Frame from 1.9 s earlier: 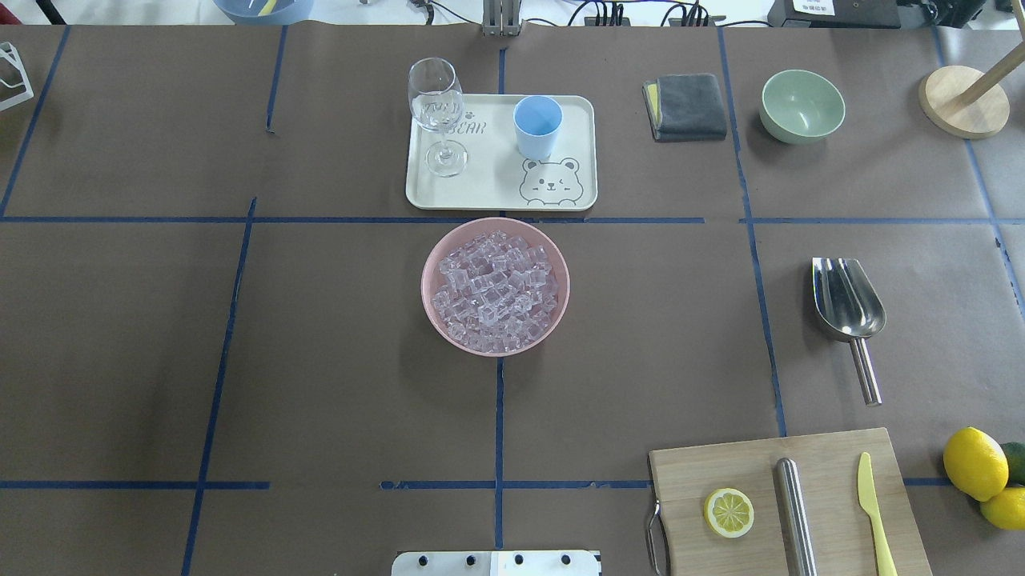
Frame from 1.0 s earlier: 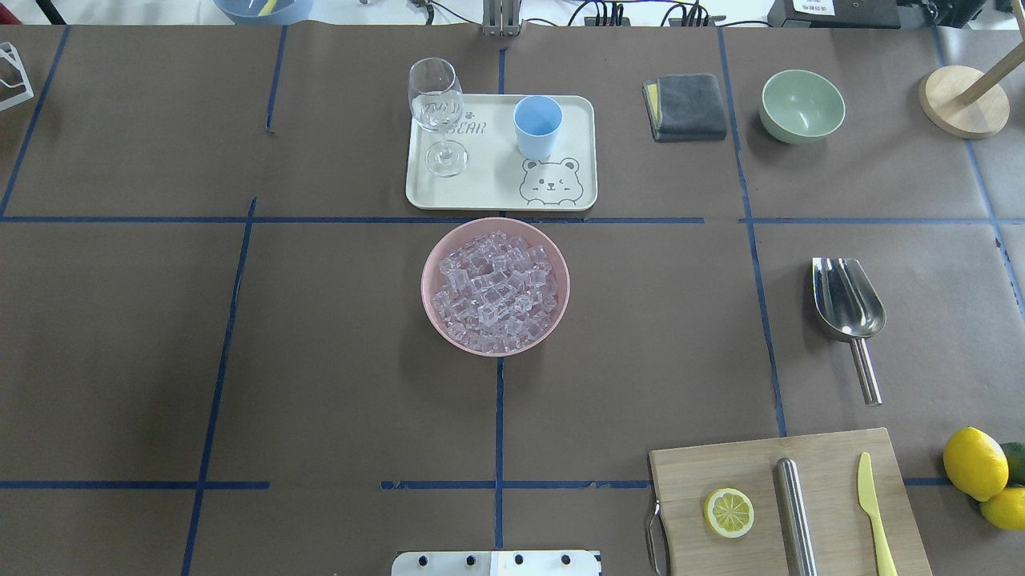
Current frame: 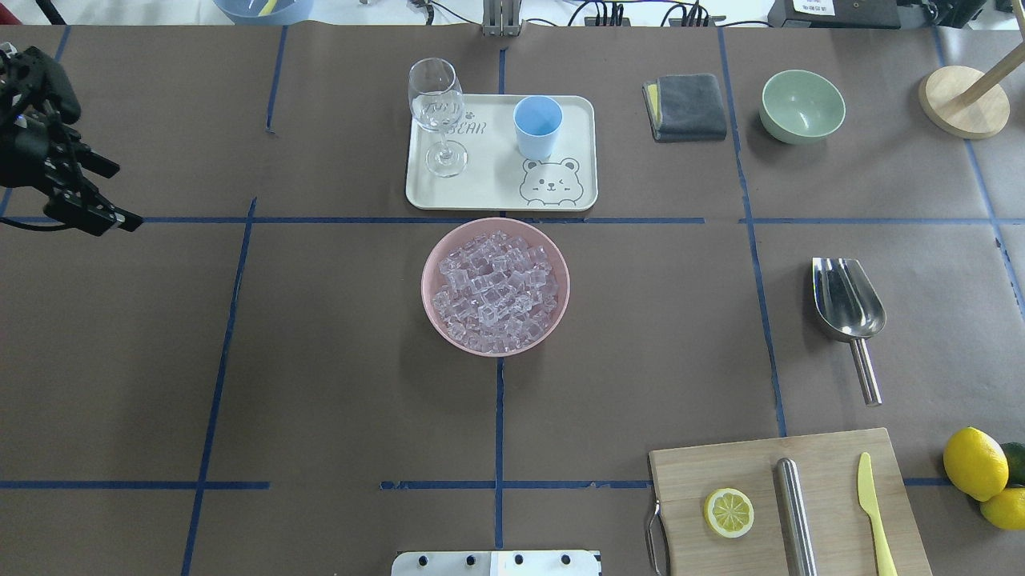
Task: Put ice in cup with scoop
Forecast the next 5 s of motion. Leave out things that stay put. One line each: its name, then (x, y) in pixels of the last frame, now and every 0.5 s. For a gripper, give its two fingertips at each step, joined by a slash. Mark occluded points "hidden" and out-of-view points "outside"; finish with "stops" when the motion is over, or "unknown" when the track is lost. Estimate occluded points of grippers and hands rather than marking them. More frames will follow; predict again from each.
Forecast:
metal scoop: (850, 314) (850, 314) (850, 314) (850, 314) (850, 314) (850, 314) (850, 314) (850, 314) (850, 314) (852, 311) (875, 236)
robot's left gripper: (105, 177)/(127, 224) (253, 229)/(253, 283) (317, 285)/(307, 339) (334, 289)/(322, 343) (340, 294)/(329, 347) stops
robot's right gripper: outside (988, 212)/outside (935, 249)/(1000, 253) (885, 320)/(948, 322) (843, 356)/(904, 355) (839, 373)/(898, 371) (839, 365)/(879, 363) (834, 364)/(872, 364) (837, 367)/(866, 367) (847, 366)/(861, 366) (860, 298)/(874, 298)

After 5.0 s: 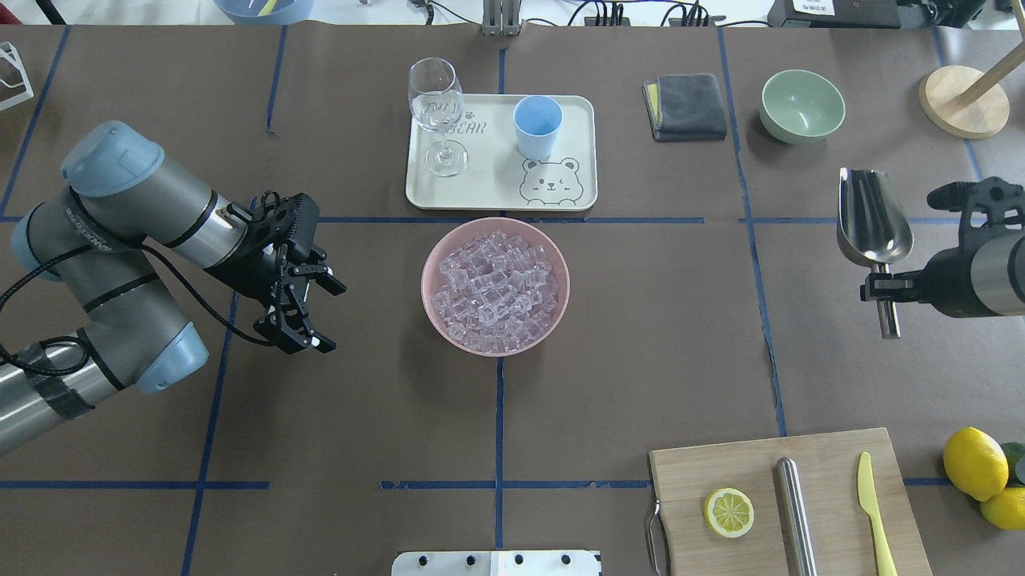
metal scoop: (876, 234) (850, 137) (827, 106) (753, 120) (692, 154) (666, 178) (659, 200) (647, 225) (623, 240) (598, 247) (590, 249)
robot's left gripper: (340, 298)/(330, 349) (345, 298)/(335, 350) (348, 297)/(338, 349) (352, 295)/(341, 347) (352, 295)/(342, 347) (364, 284)/(356, 336) (386, 275)/(383, 329) (403, 286)/(401, 338) (411, 283)/(410, 335) (414, 286)/(413, 338) (422, 292)/(421, 344)
robot's right gripper: (860, 295)/(874, 295) (824, 199)/(840, 200) (803, 163)/(818, 159) (775, 173)/(787, 163) (739, 210)/(746, 196) (720, 206)/(725, 190) (728, 225)/(731, 209) (711, 239)/(712, 222) (693, 241)/(693, 224) (661, 242)/(661, 225) (656, 242)/(655, 225)

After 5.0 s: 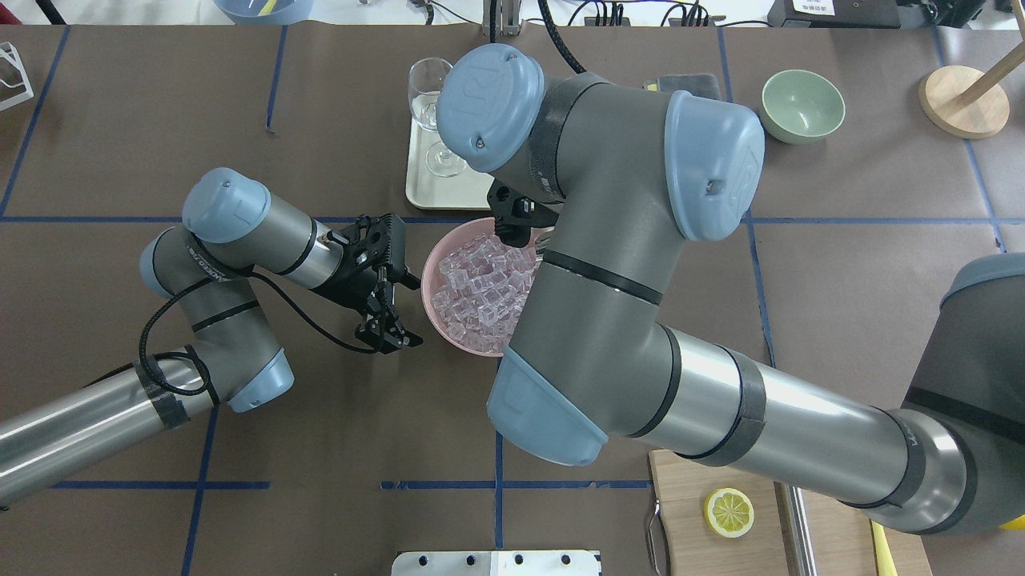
metal scoop: (589, 250) hidden hidden (563, 266) (560, 270) (557, 274) (551, 278) (544, 282) stops
robot's right gripper: (656, 242)/(655, 225) (656, 243)/(655, 227) (638, 250)/(636, 234) (640, 254)/(637, 238) (641, 255)/(637, 239) (634, 263)/(631, 247) (623, 270)/(619, 255) (610, 277)/(606, 262) stops

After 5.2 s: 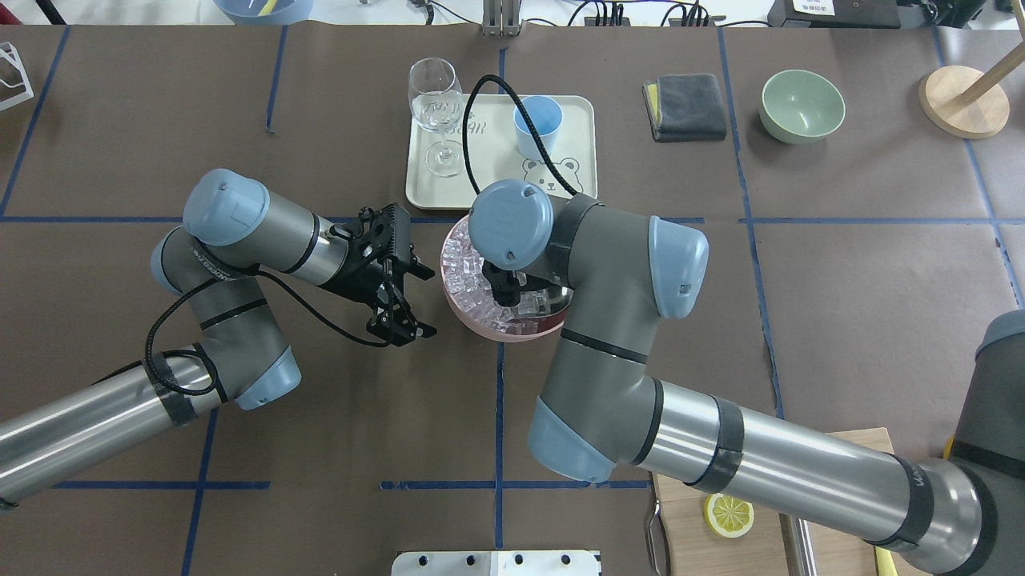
metal scoop: (544, 288) (549, 284) (548, 281) (544, 277) (540, 271) (547, 260) (557, 237) (567, 214) (578, 194) (596, 168) (633, 124)
portion of clear ice cubes: (508, 294) (515, 291) (514, 286) (512, 283) (512, 279) (521, 268) (530, 244) (542, 219) (558, 198) (579, 170) (616, 125)
robot's left gripper: (430, 282)/(431, 334) (429, 278)/(430, 331) (428, 275)/(430, 328) (428, 275)/(430, 328) (429, 274)/(430, 327) (429, 274)/(430, 327) (425, 270)/(427, 323) (406, 253)/(409, 306) (379, 235)/(385, 286) (342, 206)/(353, 256) (258, 164)/(277, 212)
robot's right gripper: (608, 277)/(605, 264) (610, 279)/(608, 266) (608, 275)/(606, 261) (602, 274)/(600, 261) (600, 273)/(598, 260) (611, 267)/(610, 254) (621, 251)/(620, 238) (630, 232)/(628, 219) (637, 222)/(636, 209) (648, 197)/(647, 183) (683, 148)/(685, 135)

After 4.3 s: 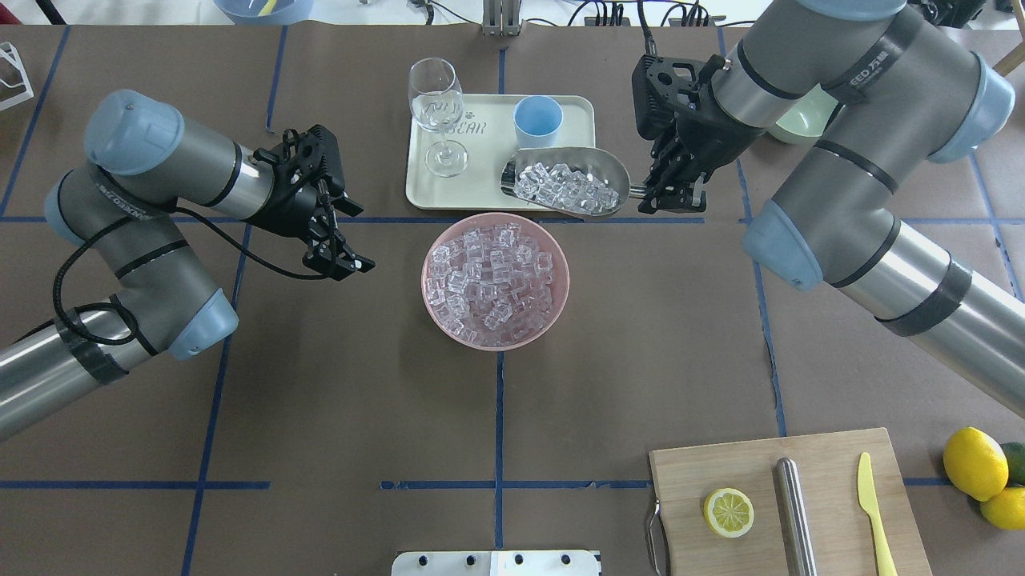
metal scoop: (583, 184) (620, 140) (657, 96) (677, 75) (661, 97) (644, 114) (625, 118) (606, 116) (593, 114) hidden hidden
portion of clear ice cubes: (565, 187) (602, 141) (639, 95) (661, 73) (644, 93) (624, 109) (605, 113) (584, 112) (567, 110) hidden hidden
robot's left gripper: (361, 219)/(371, 270) (289, 177)/(305, 226) (217, 144)/(241, 189) (119, 107)/(155, 148) (19, 81)/(65, 120) outside/(16, 108) outside stops
robot's right gripper: (642, 210)/(641, 197) (667, 165)/(668, 153) (712, 126)/(716, 114) (725, 121)/(729, 110) (705, 142)/(711, 132) (684, 158)/(691, 148) (662, 161)/(670, 151) (650, 160)/(658, 150) (632, 151)/(641, 141) (633, 149)/(642, 139) (637, 157)/(647, 147)

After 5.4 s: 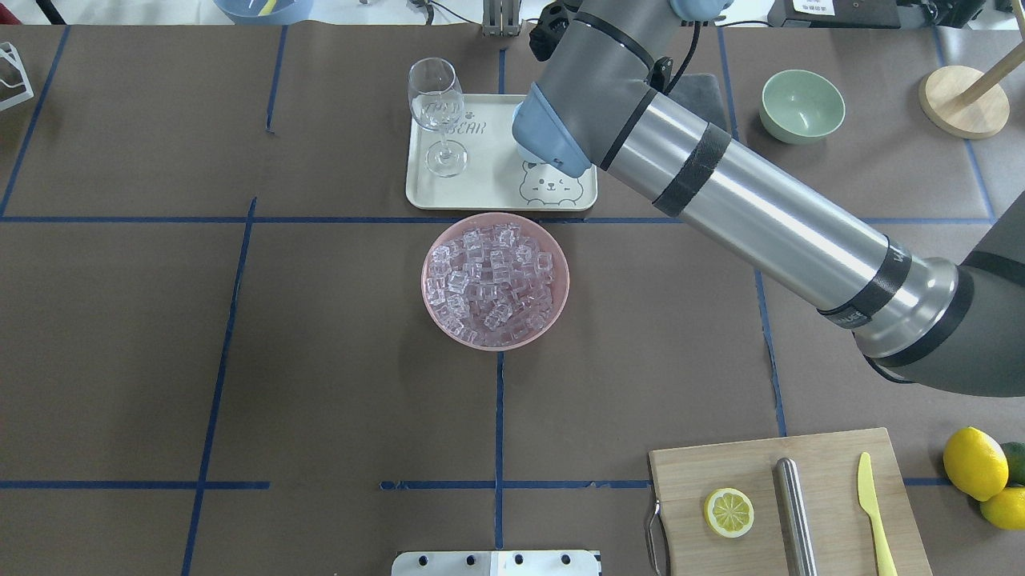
metal scoop: hidden hidden hidden hidden (836, 105) (842, 171) (847, 236) (849, 287) (843, 305) (841, 319) (842, 320)
robot's right gripper: (636, 157)/(646, 147) (646, 145)/(656, 134) (685, 92)/(697, 83) (791, 83)/(806, 78) (894, 175)/(909, 171) (949, 256)/(964, 255) (874, 307)/(889, 308) (835, 347)/(849, 349) (834, 364)/(848, 365) (841, 374)/(857, 373) (834, 379)/(887, 374)

